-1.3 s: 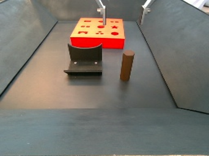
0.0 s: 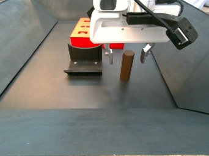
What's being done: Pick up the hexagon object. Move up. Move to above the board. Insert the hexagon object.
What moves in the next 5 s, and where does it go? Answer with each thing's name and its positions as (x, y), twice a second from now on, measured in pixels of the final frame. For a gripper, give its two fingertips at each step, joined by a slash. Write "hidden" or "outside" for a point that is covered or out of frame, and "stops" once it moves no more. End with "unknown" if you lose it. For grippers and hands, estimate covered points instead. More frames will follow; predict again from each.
brown hexagonal peg: (127, 65) (126, 64) (125, 62) (125, 56) (129, 34) (133, 13) (136, 0) hidden hidden hidden (118, 0)
robot gripper: (111, 64)/(142, 63) (114, 62)/(138, 61) (116, 60)/(134, 59) (119, 54)/(132, 53) (122, 31)/(137, 31) (124, 17)/(140, 17) outside outside outside outside outside

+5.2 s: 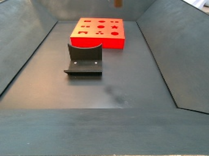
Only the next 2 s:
brown hexagonal peg: (118, 0) (118, 10) (116, 14) (115, 20) (115, 23)
robot gripper: outside (112, 6)/(122, 5) (111, 10)/(121, 10) (109, 16)/(119, 17) (109, 19)/(118, 20)

